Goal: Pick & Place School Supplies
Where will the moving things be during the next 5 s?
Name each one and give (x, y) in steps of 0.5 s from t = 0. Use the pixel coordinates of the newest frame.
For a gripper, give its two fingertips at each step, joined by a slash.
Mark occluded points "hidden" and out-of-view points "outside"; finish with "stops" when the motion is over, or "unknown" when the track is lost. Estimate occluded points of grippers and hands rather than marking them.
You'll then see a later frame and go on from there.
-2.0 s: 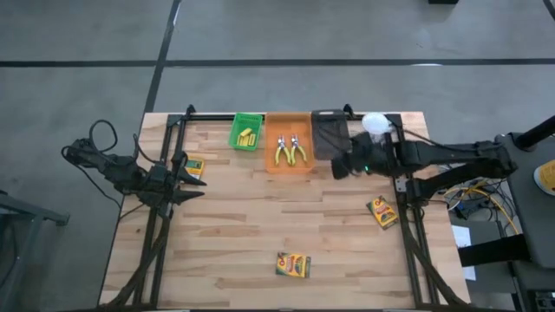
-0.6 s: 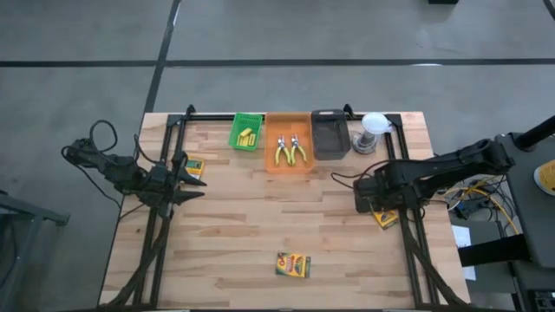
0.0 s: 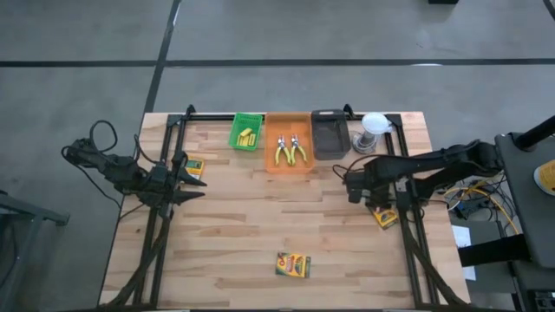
yellow crayon box: (382, 212) (382, 212) (382, 212) (378, 212) (367, 207) (359, 201) stops
robot's right gripper: (377, 211)/(379, 212) (379, 211)/(381, 211) (377, 211)/(380, 211) (372, 211)/(374, 211) (352, 201)/(354, 201) (336, 192)/(339, 192) (343, 190)/(346, 191) (345, 203)/(347, 204) (364, 201)/(366, 203) (372, 221)/(374, 219) (370, 217)/(370, 215)

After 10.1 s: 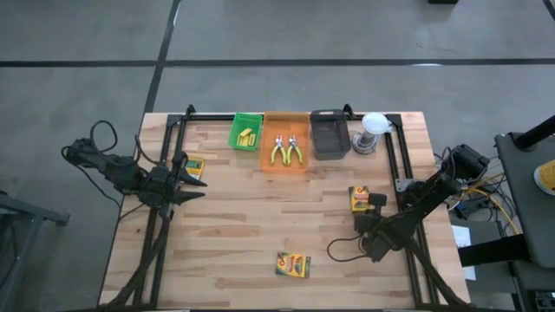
yellow crayon box: (359, 200) (356, 205) (353, 211) (346, 212) (343, 195) (341, 164) (335, 138) (329, 130) stops
robot's right gripper: (361, 215)/(361, 215) (355, 217)/(355, 217) (352, 219)/(352, 219) (349, 208)/(349, 208) (350, 187)/(350, 187) (344, 159)/(344, 159) (337, 128)/(337, 128) (328, 117)/(328, 117) (321, 114)/(321, 114) (324, 104)/(324, 104) (314, 136)/(314, 136)

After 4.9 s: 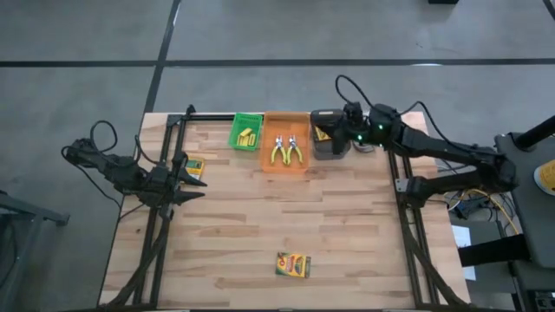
robot's right gripper: (316, 125)/(316, 125) (308, 182)/(308, 182) (304, 217)/(304, 217) (292, 246)/(293, 242) (300, 264)/(301, 250) (302, 274)/(302, 256) (304, 281)/(303, 259) (301, 276)/(301, 254) (301, 273)/(300, 251) (296, 276)/(295, 254) (295, 277)/(294, 255)

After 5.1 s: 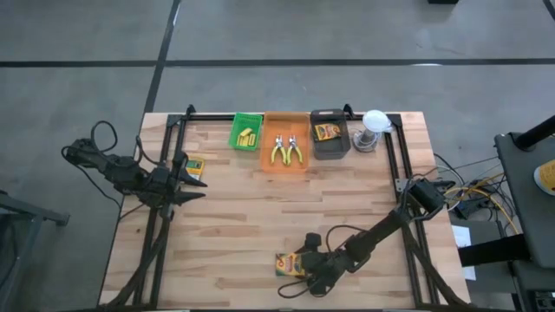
yellow crayon box: (292, 264) (293, 264) (296, 255) (311, 220) (335, 169) (338, 126) hidden (326, 127) (326, 128) (326, 129) hidden
robot's right gripper: (295, 277)/(294, 255) (296, 275)/(295, 256) (297, 267)/(297, 248) (311, 233)/(317, 213) (336, 180)/(347, 166) (330, 134)/(347, 130) (321, 131)/(336, 131) (319, 134)/(333, 133) (315, 134)/(330, 133) (313, 133)/(329, 132) (311, 111)/(327, 108)

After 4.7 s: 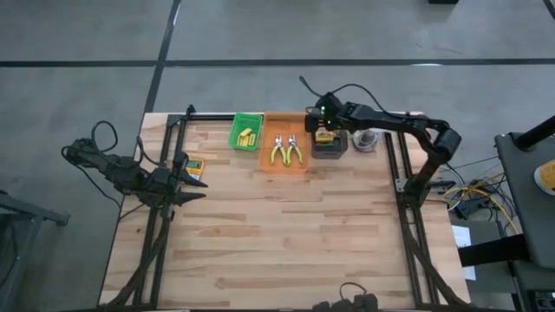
robot's left gripper: (210, 188)/(209, 196) (210, 188)/(209, 196) (210, 188)/(209, 196) (210, 188)/(209, 196) (210, 188)/(209, 196) (210, 188)/(209, 196) (210, 176)/(210, 184) (196, 140)/(201, 145) (190, 133)/(198, 133) (195, 136)/(203, 130) (191, 142)/(199, 135)
robot's right gripper: (311, 124)/(327, 123) (306, 107)/(321, 98) (287, 121)/(296, 105) (297, 150)/(295, 130) (316, 157)/(313, 137) stops

